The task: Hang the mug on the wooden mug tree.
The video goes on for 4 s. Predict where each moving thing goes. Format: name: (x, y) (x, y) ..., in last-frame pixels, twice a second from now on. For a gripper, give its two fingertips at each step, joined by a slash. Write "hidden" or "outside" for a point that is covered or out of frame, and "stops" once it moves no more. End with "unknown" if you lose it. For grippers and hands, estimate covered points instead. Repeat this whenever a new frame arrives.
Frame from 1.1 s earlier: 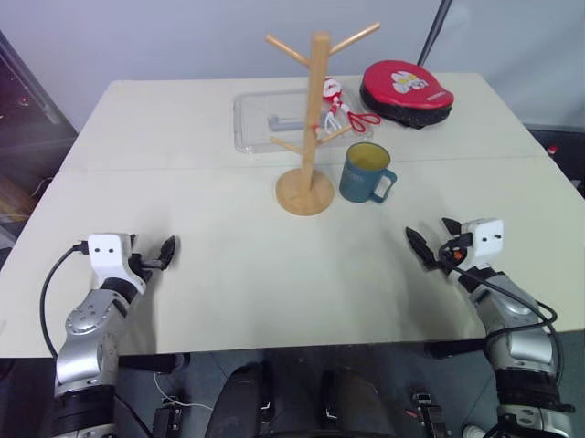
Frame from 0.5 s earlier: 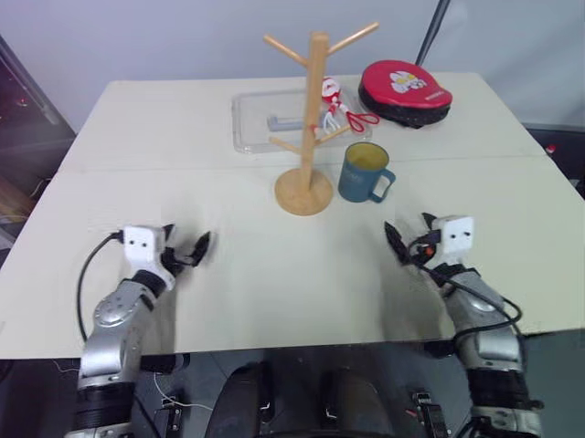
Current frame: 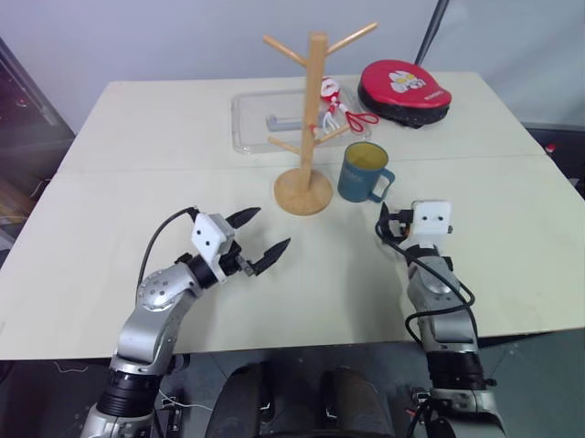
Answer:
teal mug with yellow interior: (366, 172) (366, 172) (366, 172) (367, 178) (361, 184) (332, 182) (302, 167) (294, 154) (292, 157)
left gripper: (261, 208)/(291, 238) (268, 206)/(297, 238) (270, 204)/(299, 236) (271, 203)/(301, 235) (267, 201)/(297, 233) (246, 187)/(277, 219) (224, 165)/(258, 197) (221, 150)/(256, 183) (226, 149)/(260, 182)
right gripper: (384, 202)/(423, 203) (378, 196)/(415, 198) (375, 191)/(410, 193) (381, 186)/(399, 186) (382, 184)/(390, 181) (355, 169)/(361, 164) (326, 143)/(330, 136) (316, 129)/(321, 122) (312, 134)/(317, 128)

